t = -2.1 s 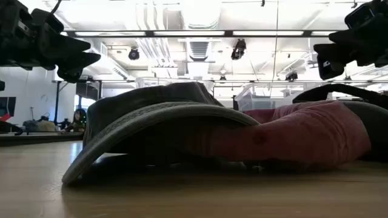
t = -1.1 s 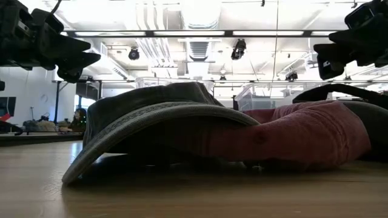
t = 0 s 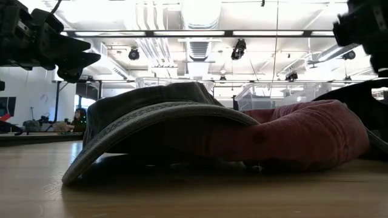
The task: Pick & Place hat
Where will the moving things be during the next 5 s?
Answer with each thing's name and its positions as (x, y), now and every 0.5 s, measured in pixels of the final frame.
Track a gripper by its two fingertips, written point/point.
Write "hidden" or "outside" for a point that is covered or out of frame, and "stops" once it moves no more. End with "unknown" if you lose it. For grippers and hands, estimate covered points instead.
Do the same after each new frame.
red baseball cap: (274, 135) (274, 135) (274, 135) (274, 135) (224, 131) (162, 127) (124, 124) stops
dark green baseball cap: (367, 120) (367, 120) (367, 120) (355, 125) (325, 96) (290, 59) (268, 51) (267, 87) (267, 116) stops
clear plastic bin: (278, 111) (278, 111) (278, 111) (278, 111) (278, 111) (278, 111) (276, 111) (272, 111) (269, 111) stops
robot's left gripper: (97, 58)/(89, 50) (97, 58)/(89, 50) (97, 58)/(89, 50) (97, 58)/(89, 50) (97, 58)/(89, 50) (97, 58)/(89, 50) (98, 60)/(89, 51) (98, 60)/(89, 52) (98, 60)/(89, 52) (97, 41)/(90, 22) (89, 26)/(81, 5)
robot's right gripper: (350, 21)/(358, 41) outside outside outside outside (314, 0)/(314, 0) (302, 49)/(302, 49) (283, 95)/(285, 94) (259, 54)/(269, 55) outside outside/(167, 14)

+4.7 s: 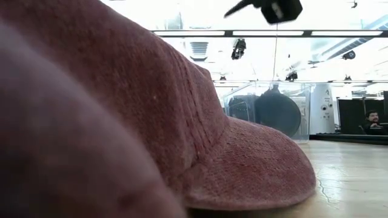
red baseball cap: (124, 124) (124, 124) (124, 124) (133, 129) (142, 133) (98, 135) (92, 138) (98, 137) (102, 135) (251, 126) (356, 129)
olive-grey cap: hidden hidden hidden hidden hidden hidden (36, 74) (52, 66) (64, 53) (117, 52) (227, 16)
robot's left gripper: (96, 32)/(88, 13) (83, 37)/(79, 15) (11, 67)/(5, 34) (16, 87)/(5, 54) (60, 95)/(49, 66) (47, 142)/(34, 119) (68, 93)/(50, 58) (87, 103)/(75, 76) (95, 94)/(85, 66) outside outside
robot's right gripper: outside/(223, 17) outside/(147, 24) outside (96, 85)/(148, 115) (123, 138)/(167, 162) (75, 106)/(104, 131) (42, 25)/(68, 55) (80, 48)/(113, 77) (48, 24)/(71, 49) outside outside

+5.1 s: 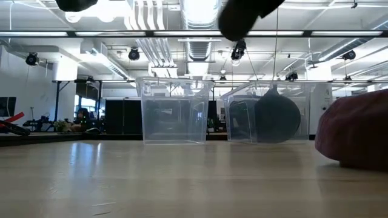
red baseball cap: (370, 130) (370, 130) (370, 130) (370, 130) (370, 130) (370, 130) (370, 130) (347, 136) (313, 135) (306, 134) (301, 133)
olive-grey cap: (250, 6) (256, 21) (256, 64) (255, 99) (253, 98) stops
clear plastic bin: (268, 111) (268, 111) (268, 111) (268, 111) (268, 111) (268, 111) (268, 111) (268, 111) (268, 111) (268, 111) (277, 111)
robot's left gripper: outside outside outside outside (132, 0)/outside (132, 6)/outside (126, 18)/outside (126, 20)/outside (132, 31)/(134, 11) (195, 61)/(201, 41) (245, 103)/(258, 85)
robot's right gripper: outside (258, 15)/(258, 15) (259, 56)/(259, 56) (268, 100)/(268, 100) (282, 71)/(286, 75) (353, 46)/(359, 56) outside (347, 122)/(366, 147) (222, 40)/(237, 60) (359, 87)/(381, 94) (365, 122)/(383, 132)

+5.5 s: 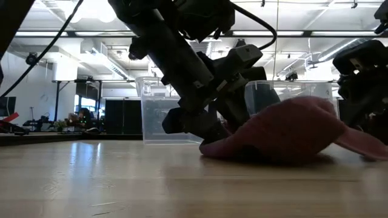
red baseball cap: (295, 131) (291, 130) (253, 107) (207, 29) (183, 78) (175, 106) (176, 116) stops
clear plastic bin: (289, 111) (287, 111) (271, 111) (268, 111) stops
robot's left gripper: (233, 147)/(250, 137) (234, 138)/(250, 127) (228, 79)/(242, 62) outside outside outside outside outside outside (103, 8)/outside (99, 41)/(83, 22)
robot's right gripper: (346, 129)/(362, 147) (320, 88)/(328, 110) (298, 66)/(298, 66) outside (195, 41)/(195, 41) (179, 64)/(186, 70) outside/(236, 0) outside outside/(305, 9) (320, 20)/(311, 36) (320, 46)/(311, 60)

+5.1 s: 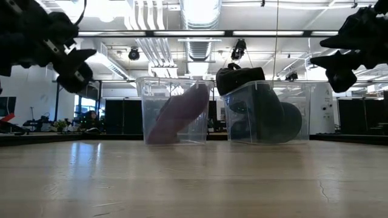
robot's left gripper: (94, 45)/(78, 25) (90, 51)/(76, 33) (84, 31)/(68, 12) (85, 32)/(69, 13) (85, 32)/(69, 14) (85, 32)/(69, 14) (85, 33)/(69, 14) (85, 33)/(69, 14) (85, 33)/(69, 14) (97, 57)/(88, 48) (97, 58)/(88, 50)
robot's right gripper: (320, 46)/(311, 61) (304, 50)/(300, 62) (300, 54)/(298, 65) (300, 54)/(298, 65) (300, 54)/(298, 65) (307, 47)/(300, 55) (323, 41)/(309, 48) (321, 42)/(308, 52) (321, 45)/(308, 55) stops

